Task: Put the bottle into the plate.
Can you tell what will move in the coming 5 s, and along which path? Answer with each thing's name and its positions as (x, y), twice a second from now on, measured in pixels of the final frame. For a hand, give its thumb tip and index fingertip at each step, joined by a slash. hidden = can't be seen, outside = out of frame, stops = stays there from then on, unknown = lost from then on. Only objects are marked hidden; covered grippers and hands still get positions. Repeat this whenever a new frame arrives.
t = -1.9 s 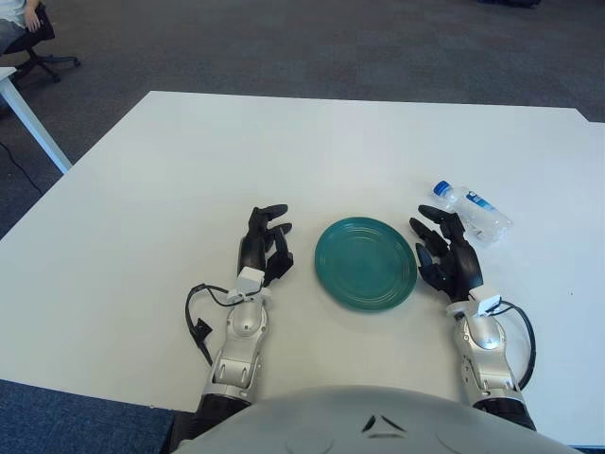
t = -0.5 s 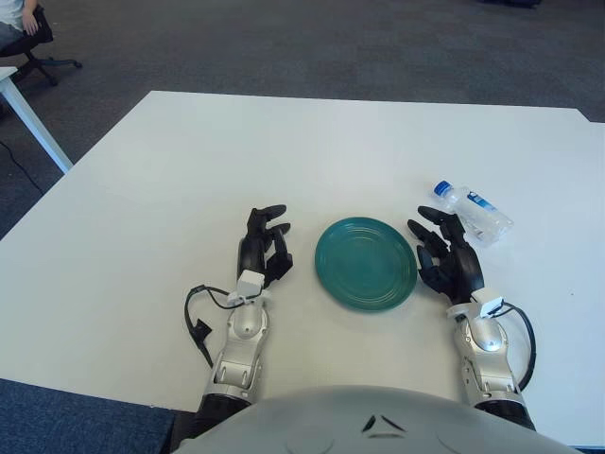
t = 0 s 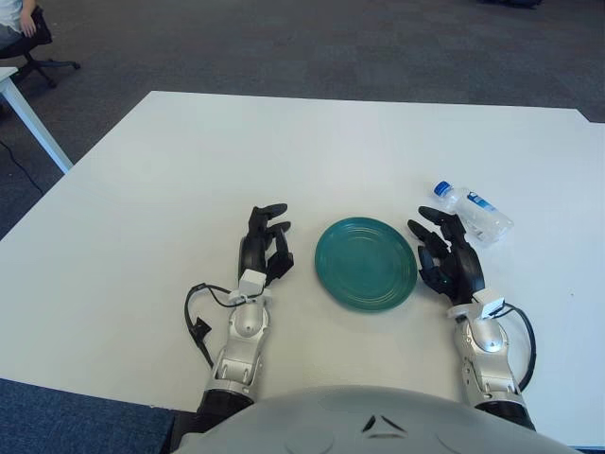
left robot hand: (279, 229)/(286, 206) (280, 226)/(288, 203) (281, 222)/(289, 198) (282, 216)/(288, 191) (281, 213)/(288, 189) (282, 214)/(287, 190) (280, 219)/(282, 192) (276, 223)/(277, 194) (270, 228)/(273, 197) (266, 234)/(270, 202) (261, 238)/(267, 205)
right robot hand: (420, 247)/(419, 209) (422, 235)/(423, 197) (426, 217)/(432, 173) (431, 195)/(442, 142) (442, 187)/(454, 134) (453, 190)/(461, 136) (458, 199)/(463, 143) (462, 203)/(467, 147) (461, 217)/(466, 161) (454, 228)/(462, 172) (447, 233)/(459, 179)

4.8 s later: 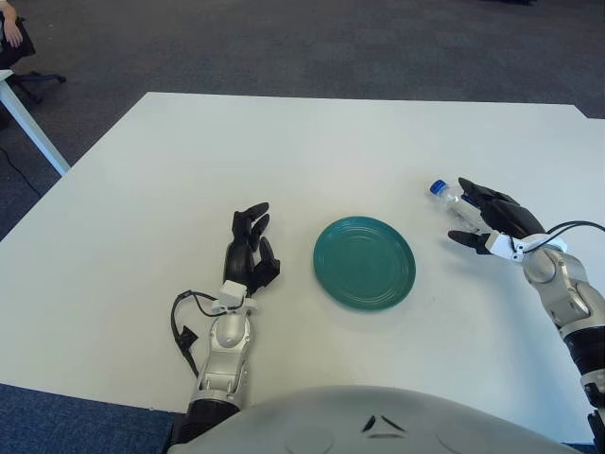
clear plastic bottle with blue cap: (467, 212) (463, 209) (459, 207) (455, 205) (451, 204) (448, 202) (447, 201) (445, 204) (440, 214) stops
left robot hand: (263, 237)/(268, 205) (259, 239)/(265, 206) (254, 240)/(263, 206) stops
right robot hand: (449, 234)/(459, 179) (444, 233)/(458, 178) (440, 233)/(458, 178) (438, 230)/(455, 180) (436, 229)/(452, 181) (434, 229)/(449, 182) (436, 218)/(452, 185) (436, 207)/(453, 189) (434, 198)/(452, 194) (433, 195)/(452, 195) (434, 196)/(448, 188)

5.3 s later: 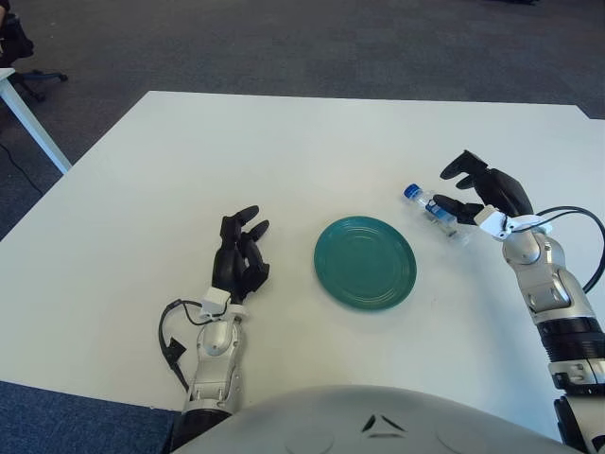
left robot hand: (251, 241)/(258, 208) (251, 242)/(258, 210) (252, 245)/(259, 211) (253, 247)/(261, 213) (255, 250)/(264, 216) (256, 251)/(267, 216) (256, 250)/(268, 215) (257, 249)/(269, 214) (261, 246)/(273, 211) (265, 244)/(277, 209) (267, 243)/(280, 207)
right robot hand: (434, 198)/(441, 177) (439, 215)/(444, 173) (435, 224)/(439, 174) (436, 225)/(437, 173) (438, 218)/(436, 164) (443, 210)/(448, 159) (451, 203)/(467, 159) (458, 196)/(487, 158) (447, 206)/(474, 172) (434, 216)/(460, 182) (419, 227)/(444, 187)

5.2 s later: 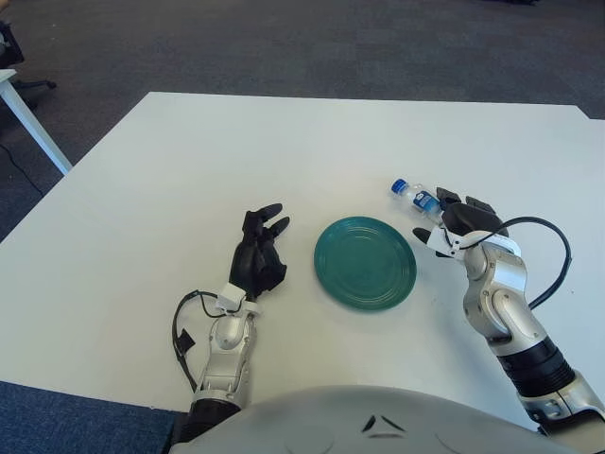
left robot hand: (268, 242)/(282, 206) (268, 242)/(282, 206) (270, 243)/(282, 208) (270, 246)/(282, 211) (269, 248)/(281, 214) (268, 251)/(280, 217) (268, 255)/(280, 220) (267, 259)/(280, 223) (267, 264)/(281, 226) (268, 270)/(284, 230) (270, 275)/(286, 233)
right robot hand: (413, 231)/(438, 189) (409, 236)/(434, 189) (408, 236)/(433, 190) (409, 233)/(433, 189) (412, 226)/(436, 187) (415, 221)/(438, 186) (418, 222)/(441, 189) (421, 223)/(444, 192) (424, 227)/(447, 193) (427, 234)/(451, 194) (429, 238)/(454, 194)

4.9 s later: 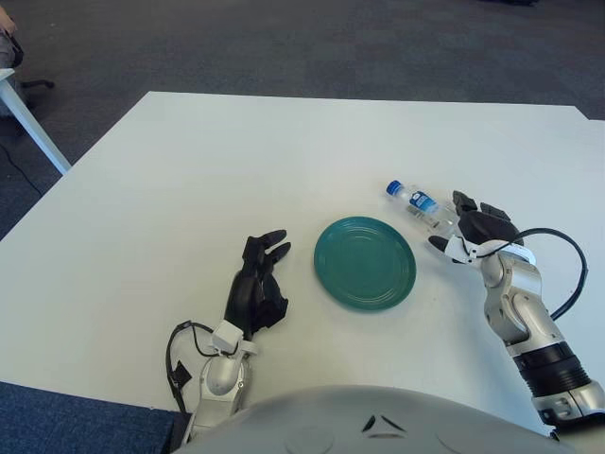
clear plastic bottle with blue cap: (424, 207) (430, 203) (435, 200) (436, 196) (432, 194) (429, 198) (427, 193) (423, 180) (420, 179) (413, 183) (392, 205)
left robot hand: (269, 275)/(285, 233) (271, 276)/(287, 233) (272, 276)/(288, 233) (273, 276)/(289, 232) (274, 275)/(290, 232) (274, 275)/(290, 232) (275, 273)/(291, 230) (271, 259)/(286, 225) (270, 257)/(285, 224) stops
right robot hand: (429, 239)/(454, 194) (430, 234)/(456, 195) (431, 229)/(457, 197) (431, 226)/(456, 198) (427, 224)/(450, 198) (425, 226)/(448, 198) (423, 222)/(447, 193) (421, 215)/(444, 179) (417, 216)/(441, 177) (411, 223)/(433, 180) (398, 246)/(412, 199)

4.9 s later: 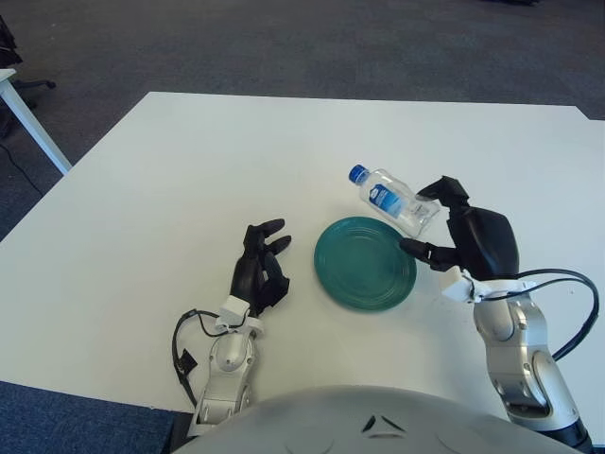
clear plastic bottle with blue cap: (395, 201) (378, 218) (371, 240) (368, 249) (366, 258) (366, 264) (369, 263) (370, 261) (366, 258) stops
left robot hand: (269, 254)/(284, 222) (269, 254)/(284, 222) (268, 258)/(282, 225) (267, 260)/(281, 227) (266, 261)/(281, 228) (265, 263)/(281, 230) (263, 265)/(280, 232) (262, 266)/(280, 233) (262, 266)/(279, 233) (262, 263)/(278, 230) (263, 260)/(279, 226)
right robot hand: (400, 243)/(416, 197) (389, 259)/(398, 210) (384, 281)/(389, 231) (382, 289)/(386, 239) (380, 297)/(384, 247) (379, 303)/(384, 254) (381, 303)/(387, 254) (382, 302)/(388, 252) (380, 296)/(385, 245) (382, 301)/(390, 233) (386, 295)/(395, 222)

